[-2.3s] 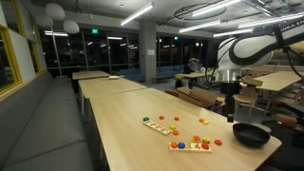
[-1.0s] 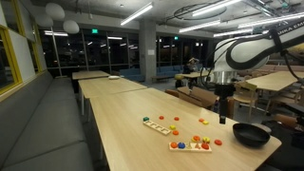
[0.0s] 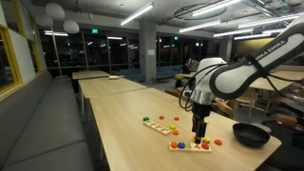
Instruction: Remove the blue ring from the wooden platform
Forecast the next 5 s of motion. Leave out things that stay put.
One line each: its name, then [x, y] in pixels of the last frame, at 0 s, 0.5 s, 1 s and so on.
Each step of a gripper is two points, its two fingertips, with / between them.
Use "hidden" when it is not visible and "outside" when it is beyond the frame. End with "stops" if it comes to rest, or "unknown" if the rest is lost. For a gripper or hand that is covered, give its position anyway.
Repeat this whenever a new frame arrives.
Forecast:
gripper: [194, 132]/[197, 142] [185, 138]/[188, 150] [179, 138]/[180, 150] [176, 134]/[176, 145] [181, 136]/[182, 146] [182, 139]/[184, 150] [182, 139]/[184, 150] [182, 139]/[184, 150] [182, 143]/[183, 149] [181, 142]/[182, 147] [179, 138]/[180, 143]

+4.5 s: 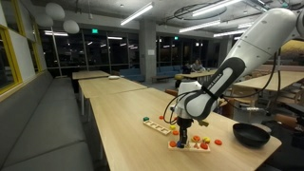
blue ring: [180, 144] [179, 140] [179, 135] [181, 136] [181, 136] [182, 134] stops
gripper: [181, 142]/[182, 147] [179, 138]/[180, 143] [180, 133]/[180, 138] [183, 134]/[183, 138] [183, 135]/[182, 139] [184, 132]/[182, 136] [186, 132]/[184, 135] [188, 131]/[184, 138] [187, 126]/[181, 133] [190, 109]/[184, 115] [210, 99]/[208, 103]

